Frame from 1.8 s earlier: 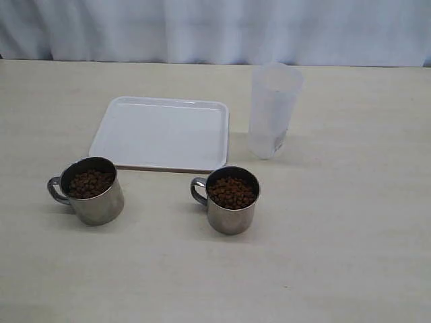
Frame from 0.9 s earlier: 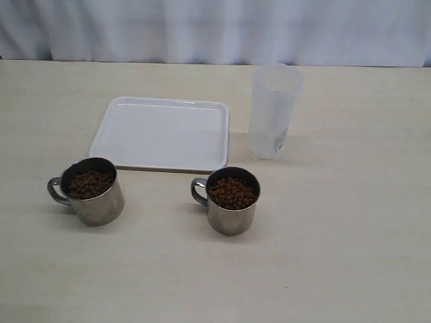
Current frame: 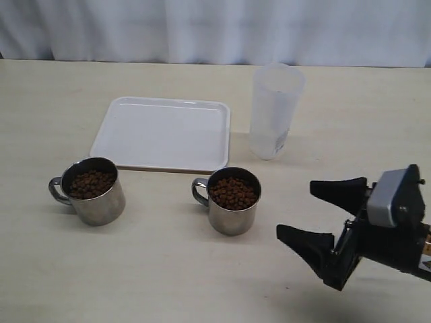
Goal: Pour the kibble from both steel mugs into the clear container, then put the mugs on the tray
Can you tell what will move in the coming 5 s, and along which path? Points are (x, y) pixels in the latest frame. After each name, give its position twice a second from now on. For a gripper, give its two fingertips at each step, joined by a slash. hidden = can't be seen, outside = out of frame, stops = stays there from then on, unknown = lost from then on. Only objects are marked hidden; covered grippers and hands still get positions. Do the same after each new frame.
steel mug: (231, 200) (231, 200) (231, 200) (231, 200) (231, 199) (231, 199) (230, 193) (228, 185) (229, 178) (229, 170) (227, 167)
clear plastic container: (274, 111) (274, 111) (274, 111) (274, 111) (274, 111) (274, 111) (274, 111) (274, 111) (270, 109) (266, 107) (262, 105)
robot's right gripper: (280, 228)/(303, 194) (261, 213)/(276, 175) (244, 207)/(255, 170) (236, 213)/(246, 176) (236, 215)/(246, 178) (237, 214)/(246, 178) (234, 206)/(243, 170) (226, 203)/(233, 166) (221, 194)/(228, 159) (217, 185)/(225, 154) (199, 188)/(206, 155)

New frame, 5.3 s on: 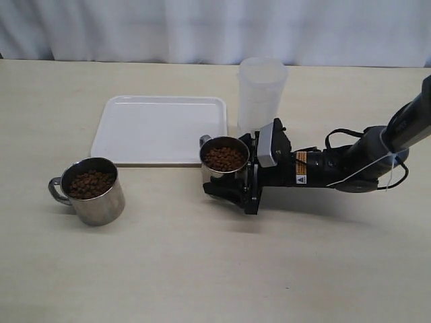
steel mug: (224, 166) (231, 172) (238, 151) (274, 106) (307, 60) (328, 24) (314, 24) (304, 25) (300, 20) (294, 26) (288, 26)
robot's right gripper: (200, 186)/(206, 157) (209, 196)/(209, 165) (211, 175)/(213, 144) (235, 135)/(250, 98) (294, 73)/(326, 39) (299, 38)/(330, 4) (297, 29)/outside (285, 38)/outside (282, 31)/outside (279, 39)/outside (276, 39)/outside

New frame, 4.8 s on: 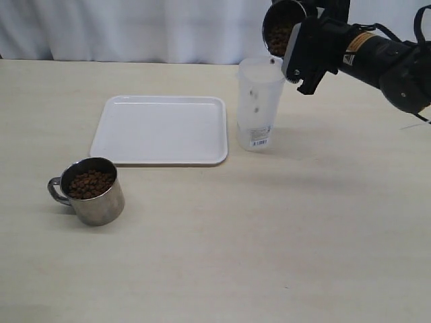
steel mug: (291, 28) (284, 24) (285, 31) (285, 32) (285, 32) (283, 29) (282, 29) (281, 28) (280, 27) (274, 28) (265, 30)
robot's right gripper: (276, 42)/(286, 3) (271, 35)/outside (276, 44)/(277, 5) (278, 44)/(277, 6) (278, 44)/(276, 6) (277, 39)/(274, 1) (277, 37)/(272, 1) (278, 36)/(271, 1) (277, 30)/outside (276, 25)/outside (261, 27)/outside

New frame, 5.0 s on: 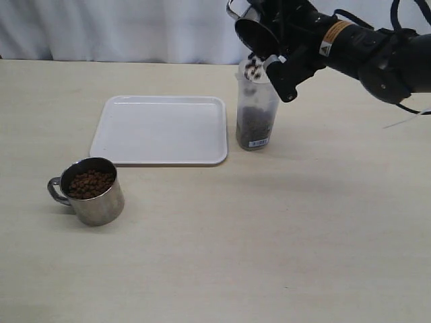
steel mug: (265, 30) (268, 29) (268, 30) (266, 33) hidden hidden (324, 110) (316, 131) (308, 151) (311, 153) (311, 153)
robot's right gripper: (261, 27)/outside (268, 29)/(248, 5) (271, 27)/(247, 11) (266, 30)/(241, 15) outside (320, 22)/(353, 1) (288, 128)/(306, 107) (279, 157)/(294, 135) (281, 154)/(298, 131) (300, 145)/(321, 125) (370, 123)/(373, 122)

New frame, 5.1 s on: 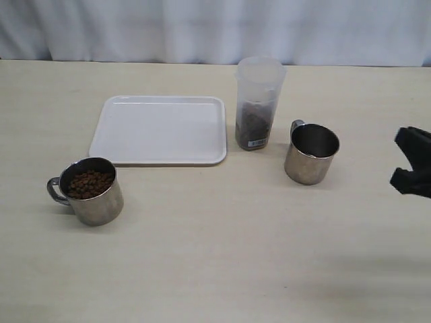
robot's right gripper: (394, 132)/(397, 132) outside outside outside outside outside outside outside stops

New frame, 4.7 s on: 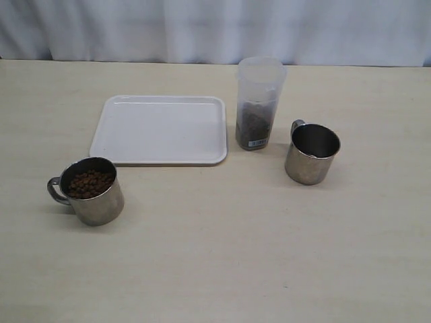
steel mug: (90, 191) (90, 191) (90, 191) (90, 191) (91, 186) (95, 181) (96, 175) (96, 169) (98, 161) (100, 127) (107, 83)
robot's left gripper: outside outside outside (80, 225)/(80, 225) (79, 204)/(105, 225) (71, 185)/(100, 205) (84, 185)/(110, 205) (100, 164)/(127, 187) (109, 164)/(131, 184) (99, 126)/(126, 150) (118, 76)/(148, 103)

